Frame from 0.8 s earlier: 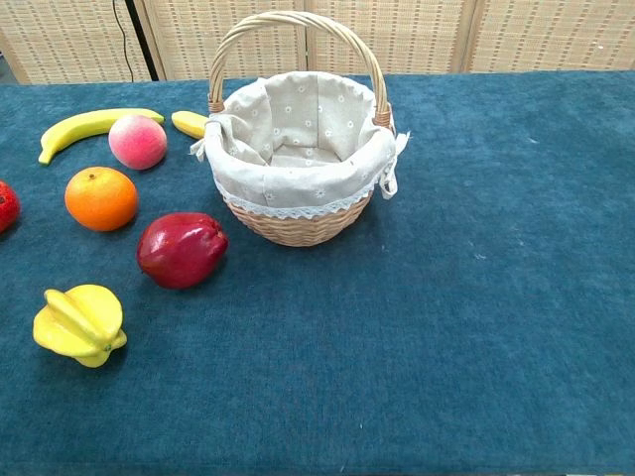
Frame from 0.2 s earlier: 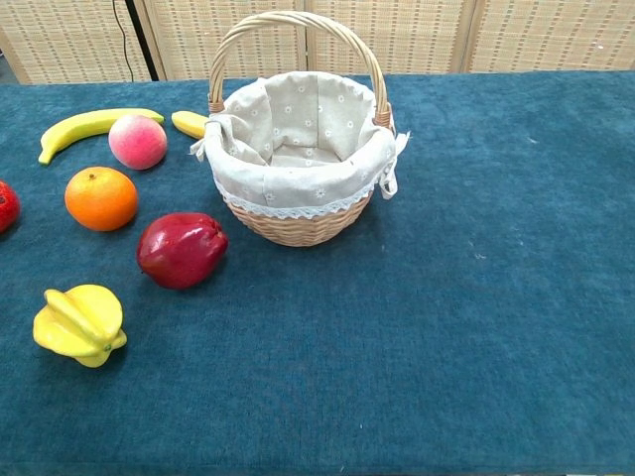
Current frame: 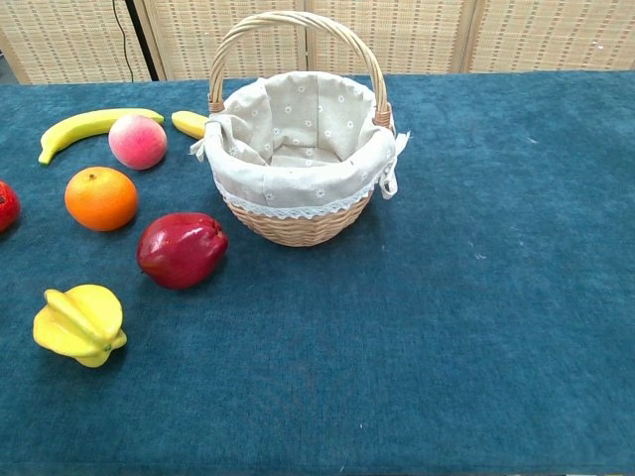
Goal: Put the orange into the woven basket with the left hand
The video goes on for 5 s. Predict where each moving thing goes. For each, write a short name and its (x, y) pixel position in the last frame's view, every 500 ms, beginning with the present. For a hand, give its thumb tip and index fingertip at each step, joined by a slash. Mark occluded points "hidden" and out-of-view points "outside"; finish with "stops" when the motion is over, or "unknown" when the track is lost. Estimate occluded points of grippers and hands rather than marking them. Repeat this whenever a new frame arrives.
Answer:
orange: (101, 199) (101, 199) (101, 199) (101, 199) (86, 194) (70, 113) (98, 61) (175, 66) (227, 92) (282, 167) (303, 148)
left robot hand: outside outside (22, 238)/(62, 118) (84, 250)/(118, 166) (94, 233)/(113, 171) (84, 166)/(106, 86) (112, 121)/(138, 34) (181, 121)/(211, 38) (227, 147)/(263, 66) (219, 171)/(279, 39) (80, 136)/(114, 0)

